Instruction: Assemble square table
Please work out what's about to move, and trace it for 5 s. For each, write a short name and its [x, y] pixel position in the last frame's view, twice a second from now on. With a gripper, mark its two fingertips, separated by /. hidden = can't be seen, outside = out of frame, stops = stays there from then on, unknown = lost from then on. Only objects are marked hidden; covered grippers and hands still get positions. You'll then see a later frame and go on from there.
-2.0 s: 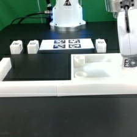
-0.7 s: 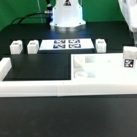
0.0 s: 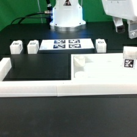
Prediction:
white table leg with tags: [101, 46] [101, 46] [101, 46] [101, 46] [101, 46] [101, 46] [101, 45] [101, 43] [100, 37] [96, 20] [88, 18]
gripper: [120, 33]/[131, 37] [118, 34]/[136, 36] [109, 42]/[130, 42] [106, 46]/[126, 45] [93, 42]/[111, 41] [93, 42]/[111, 41] [97, 45]/[107, 45] [98, 45]/[106, 45] [95, 34]/[103, 33] [93, 22]/[102, 21] [79, 13]/[90, 11]

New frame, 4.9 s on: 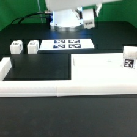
white table leg with tags: [88, 18] [84, 16] [74, 23] [69, 35] [71, 39] [75, 48] [86, 46] [83, 52] [82, 55] [82, 58] [83, 60]
gripper: [81, 17]/[91, 15] [78, 14]/[89, 12] [64, 20]/[78, 20] [66, 34]/[79, 35] [77, 35]/[90, 35] [66, 46]/[78, 44] [78, 44]/[91, 43] [76, 50]/[88, 49] [76, 52]/[88, 51] [74, 54]/[86, 53] [75, 57]/[87, 56]

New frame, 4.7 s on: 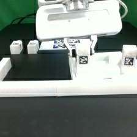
white table leg with tags: [83, 60] [83, 60] [82, 60] [82, 60] [82, 60] [83, 60] [83, 59] [81, 59] [78, 61] [77, 60] [80, 60]
gripper: [75, 57]/[87, 56] [75, 57]/[88, 56] [68, 58]/[94, 56] [68, 58]/[95, 56] [69, 57]/[96, 53] [72, 59]/[99, 53] [75, 58]/[91, 55] [75, 61]/[87, 59] [72, 61]/[81, 61] [73, 59]/[78, 60] [75, 58]/[78, 60]

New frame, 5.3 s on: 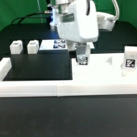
gripper: [72, 57]/[81, 60] [67, 53]/[90, 53] [67, 57]/[96, 56] [67, 57]/[93, 56] [74, 57]/[86, 57] [79, 56]/[87, 59] [83, 57]/[86, 61] [77, 55]/[94, 61] [69, 59]/[96, 58] [75, 59]/[90, 58] [78, 58]/[87, 60]

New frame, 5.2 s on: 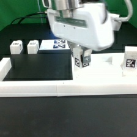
gripper: [79, 58]/[84, 62] [80, 58]/[83, 62] [72, 59]/[94, 61] [73, 61]/[98, 60] [78, 60]/[88, 61] [84, 61]/[85, 65] [81, 59]/[91, 66] [76, 60]/[97, 65] [71, 63]/[97, 63] [76, 63]/[87, 64] [79, 62]/[81, 66]

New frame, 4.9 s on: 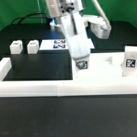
white table leg with tags: [83, 63] [83, 63] [83, 63] [83, 63] [83, 63] [83, 63] [83, 63] [82, 63] [80, 63] stops
white table leg with tags: [131, 62] [131, 62] [131, 62] [131, 62] [131, 62] [131, 62] [131, 62] [130, 62] [127, 61] stops
gripper: [79, 62]/[82, 66] [83, 61]/[83, 66] [83, 58]/[101, 65] [74, 61]/[101, 63] [78, 63]/[90, 64] [79, 63]/[88, 66] [82, 63]/[83, 67] [83, 63]/[81, 67] [83, 62]/[77, 66] [86, 59]/[75, 68] [93, 44]/[83, 52]

